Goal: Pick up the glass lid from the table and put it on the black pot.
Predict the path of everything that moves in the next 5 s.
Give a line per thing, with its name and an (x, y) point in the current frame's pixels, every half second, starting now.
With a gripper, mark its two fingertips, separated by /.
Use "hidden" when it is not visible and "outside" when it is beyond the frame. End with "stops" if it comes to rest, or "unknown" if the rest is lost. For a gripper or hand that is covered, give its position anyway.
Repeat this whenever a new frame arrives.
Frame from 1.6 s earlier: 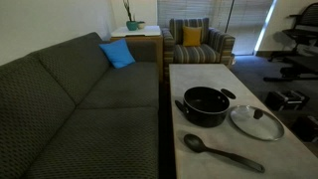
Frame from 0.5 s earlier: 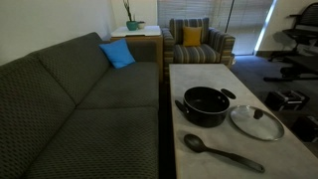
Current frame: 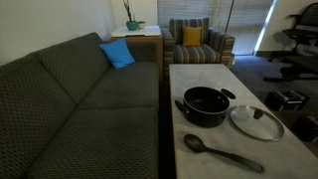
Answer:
gripper: outside outside outside outside outside (315, 78)/(302, 83) (312, 78)/(299, 83) (276, 86)/(257, 85) (268, 93)/(247, 90) (265, 100)/(243, 93) (272, 113)/(251, 104)

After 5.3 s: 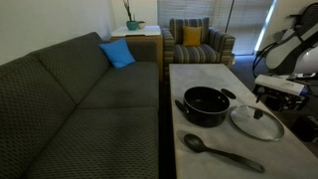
gripper: (280, 111)/(258, 103) (278, 112)/(255, 106) (275, 121)/(252, 115) (277, 121)/(253, 114) (272, 112)/(250, 106) (274, 114)/(253, 107) (277, 115)/(256, 107) (271, 115)/(250, 108) (270, 119)/(250, 113) (264, 119)/(254, 116) (264, 118)/(255, 115)

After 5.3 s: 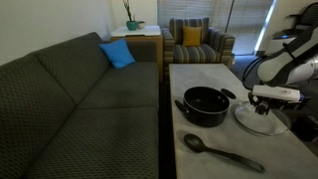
glass lid with black knob: (262, 118) (266, 110) (269, 103) (268, 95) (260, 89) (243, 86) (229, 91) (216, 96) (211, 98) (210, 97) (209, 95)
gripper: (266, 114)/(257, 112) (267, 107)/(258, 105) (271, 96)/(262, 95) (274, 89)/(263, 87) (264, 82)/(254, 80) (245, 77)/(236, 76) (228, 81)/(220, 80) (221, 91)/(213, 91) (215, 92)/(207, 92) (215, 92)/(207, 92) (213, 89)/(206, 89)

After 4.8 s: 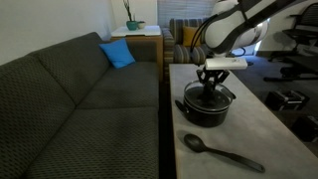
glass lid with black knob: (208, 95) (210, 95) (210, 96) (209, 97) (209, 98) (209, 98) (205, 98) (200, 98) (203, 97) (206, 96) (207, 98)
gripper: (213, 89)/(205, 89) (215, 89)/(207, 89) (214, 90)/(207, 90) (214, 91)/(207, 91) (215, 92)/(208, 92) (214, 92)/(207, 92) (209, 92)/(202, 92) (204, 92)/(197, 92) (207, 90)/(200, 91) (211, 89)/(205, 90) (213, 93)/(206, 94)

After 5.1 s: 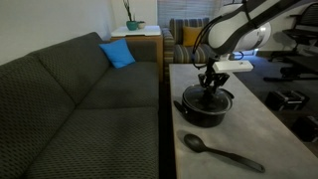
gripper: (213, 93)/(206, 94) (211, 92)/(204, 93) (210, 89)/(203, 91) (210, 88)/(203, 89) (211, 87)/(205, 88) (211, 88)/(205, 90) (210, 90)/(203, 91) (211, 89)/(202, 91) (215, 87)/(199, 89) (222, 84)/(204, 87) (220, 78)/(202, 80)

